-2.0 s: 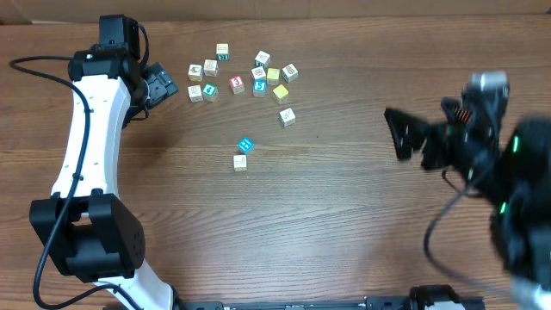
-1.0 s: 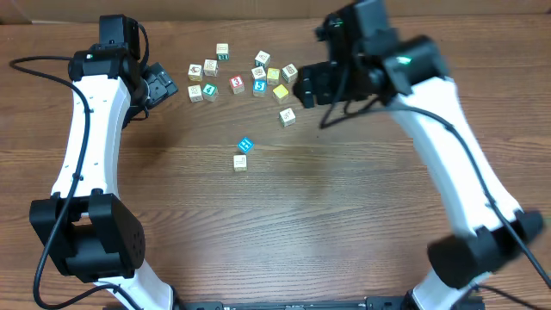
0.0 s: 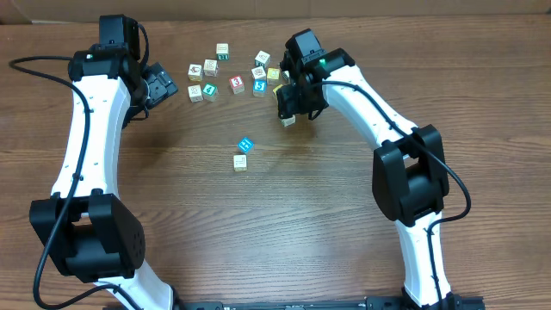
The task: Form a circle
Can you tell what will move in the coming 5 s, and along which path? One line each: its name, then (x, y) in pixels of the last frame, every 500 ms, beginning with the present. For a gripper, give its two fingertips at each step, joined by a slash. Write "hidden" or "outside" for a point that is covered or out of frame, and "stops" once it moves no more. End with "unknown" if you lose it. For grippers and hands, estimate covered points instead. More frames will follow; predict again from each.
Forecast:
white picture block: (288, 118) (288, 124) (289, 129) (287, 136) (269, 149) (269, 152) (269, 151) (269, 151) hidden hidden hidden
robot's right gripper: (282, 111)/(303, 107) (281, 116)/(298, 112) (290, 126)/(300, 123) (283, 136)/(293, 134) (265, 149)/(274, 145) (265, 152)/(274, 148) (265, 151)/(274, 147) (264, 151)/(273, 147) (263, 155)/(272, 151) stops

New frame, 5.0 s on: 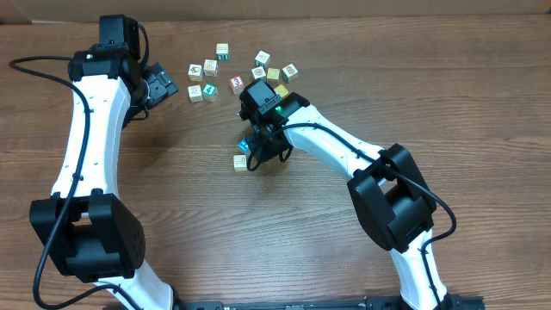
robot's right gripper: (260, 154)/(269, 149) (259, 152)/(269, 148) (260, 152)/(269, 148) (258, 152)/(270, 147) (255, 138)/(262, 136) (240, 109)/(240, 109) (236, 123)/(236, 123) (238, 130)/(238, 130) (237, 131)/(237, 131) (217, 164)/(217, 164) (220, 171)/(220, 171)

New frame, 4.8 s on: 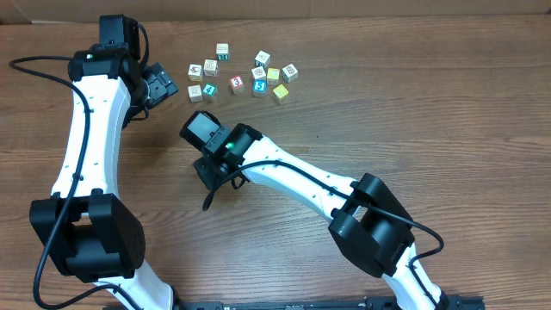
robot's right gripper: (218, 173)/(218, 173) (224, 173)/(224, 173) (229, 171)/(229, 171) (232, 172)/(232, 172) (234, 174)/(234, 174) (237, 174)/(237, 174) (240, 173)/(240, 173) (237, 177)/(237, 177) (214, 156)/(214, 156) (222, 161)/(222, 161) (231, 164)/(231, 164)

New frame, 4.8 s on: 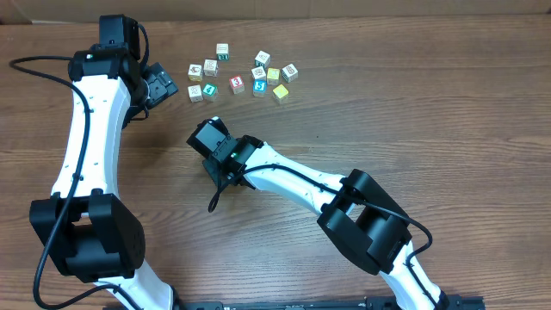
yellow block: (281, 94) (281, 94) (281, 94) (281, 94) (281, 94) hidden hidden hidden (315, 125) hidden hidden
robot's right gripper: (228, 163)/(228, 163) (232, 165)/(232, 165) (231, 163)/(231, 163) (208, 101)/(221, 96) (284, 54)/(304, 51) (274, 90)/(291, 86) (277, 95)/(287, 92) (288, 95)/(296, 93) (312, 107)/(321, 106) (278, 174)/(286, 172) (263, 176)/(270, 174)

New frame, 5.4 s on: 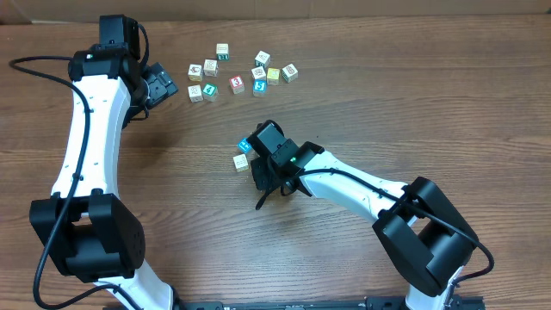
robot's right gripper: (262, 174)/(270, 173) (258, 173)/(272, 170) (263, 173)/(276, 171) (276, 179)/(276, 179) (274, 181)/(274, 181) (271, 179)/(271, 179) (270, 184)/(270, 184) (269, 185)/(269, 185) (266, 182)/(266, 182) (270, 185)/(270, 185) (276, 164)/(276, 164)

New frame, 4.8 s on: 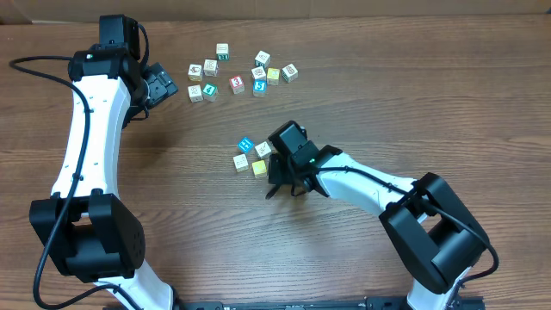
robot's right gripper: (279, 171)/(279, 171) (273, 162)/(273, 162) (269, 164)/(269, 164) (269, 165)/(269, 165) (281, 179)/(281, 179) (270, 186)/(270, 186) (268, 180)/(268, 180) (268, 183)/(268, 183) (265, 180)/(265, 180) (266, 181)/(266, 181) (282, 101)/(282, 101)

